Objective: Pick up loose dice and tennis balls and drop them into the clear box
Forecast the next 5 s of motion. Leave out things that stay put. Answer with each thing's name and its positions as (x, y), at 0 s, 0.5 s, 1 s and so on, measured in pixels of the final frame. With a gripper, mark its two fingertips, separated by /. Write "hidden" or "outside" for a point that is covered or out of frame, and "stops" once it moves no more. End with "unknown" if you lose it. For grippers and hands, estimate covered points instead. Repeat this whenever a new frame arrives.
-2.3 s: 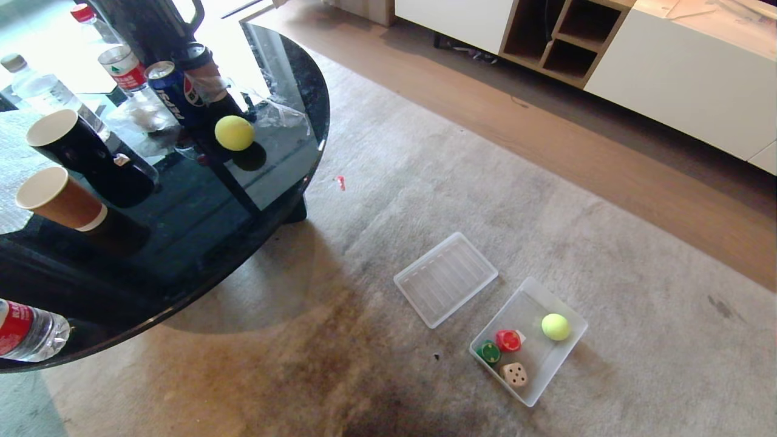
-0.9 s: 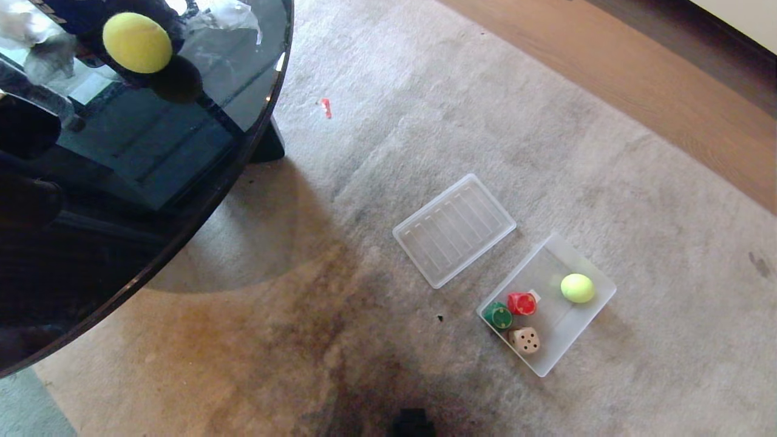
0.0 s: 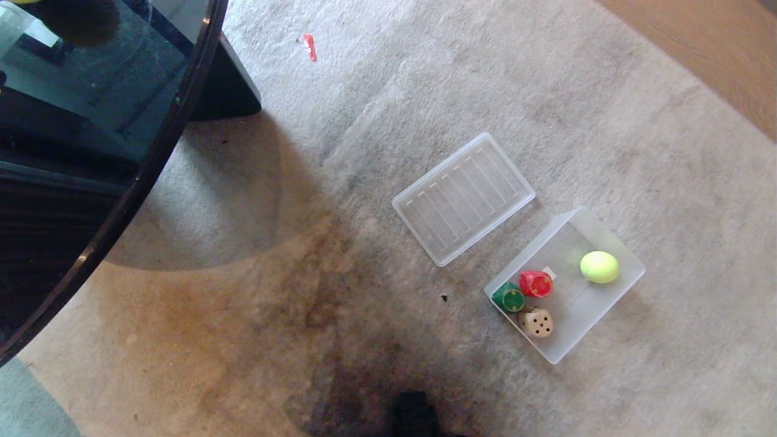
yellow die with black pips: hidden hidden hidden (739, 312) (703, 299) (648, 279) (592, 260) (586, 260) (579, 261) stops
robot's right gripper: outside outside outside (748, 324)/outside (639, 263)/(672, 269) (590, 255)/(619, 259) (575, 248)/(602, 252) (573, 241)/(606, 246) (576, 254)/(624, 258) (669, 285)/(684, 285) outside

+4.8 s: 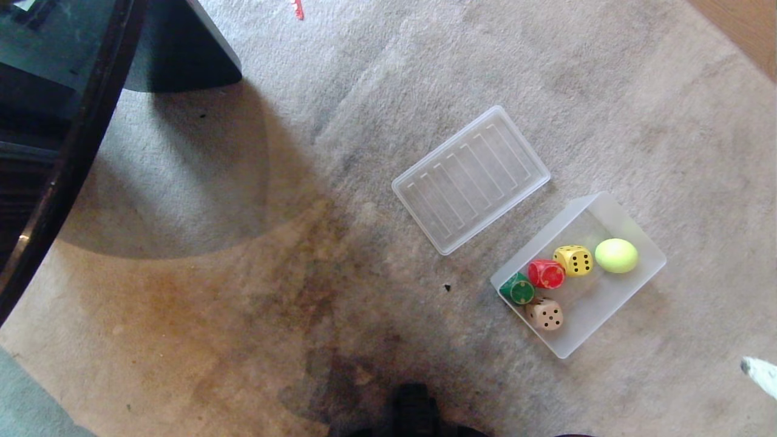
yellow die with black pips: (573, 261) (573, 261) (573, 261) (573, 261) (573, 261) (573, 261) (563, 268) (552, 279) (543, 291) (536, 304) (530, 318)
robot's right gripper: (749, 360)/(751, 360) outside outside stops

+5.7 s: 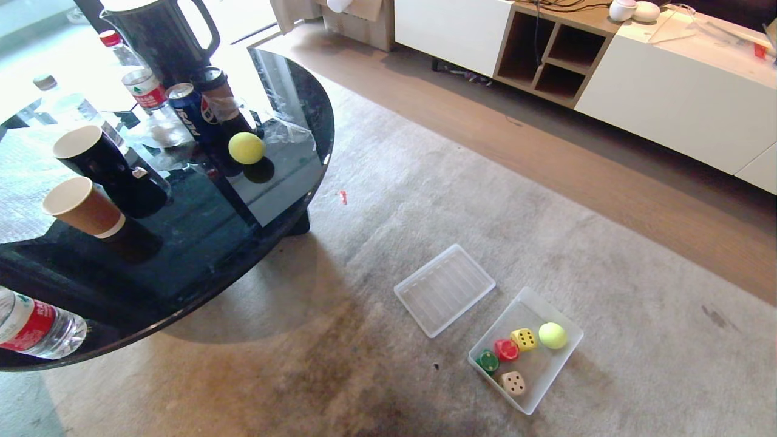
yellow die with black pips: (523, 339) (521, 356) (518, 373) (518, 389) (518, 405) (517, 420) hidden hidden hidden hidden hidden

